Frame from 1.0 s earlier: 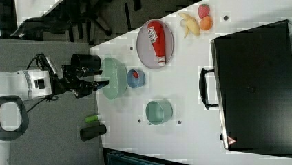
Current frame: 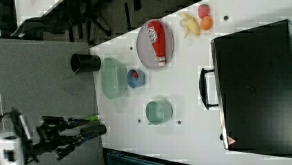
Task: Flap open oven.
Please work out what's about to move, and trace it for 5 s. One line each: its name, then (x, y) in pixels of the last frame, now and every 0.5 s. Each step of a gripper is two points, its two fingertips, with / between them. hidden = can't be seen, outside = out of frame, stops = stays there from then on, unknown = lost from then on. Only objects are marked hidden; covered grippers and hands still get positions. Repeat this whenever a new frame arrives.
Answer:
oven door with black handle: (213, 89) (213, 89) (213, 89) (213, 89) (213, 89) (213, 89) (211, 89) (209, 88) (207, 87) stops
robot gripper: (90, 121)/(89, 137) (117, 119)/(119, 126) (145, 106)/(149, 109) (168, 98)/(171, 101) (188, 94)/(191, 96) (208, 90)/(211, 91) (209, 88)/(212, 89) (202, 87)/(205, 87) (198, 89)/(201, 90) (196, 90)/(198, 91) (194, 87)/(196, 88)

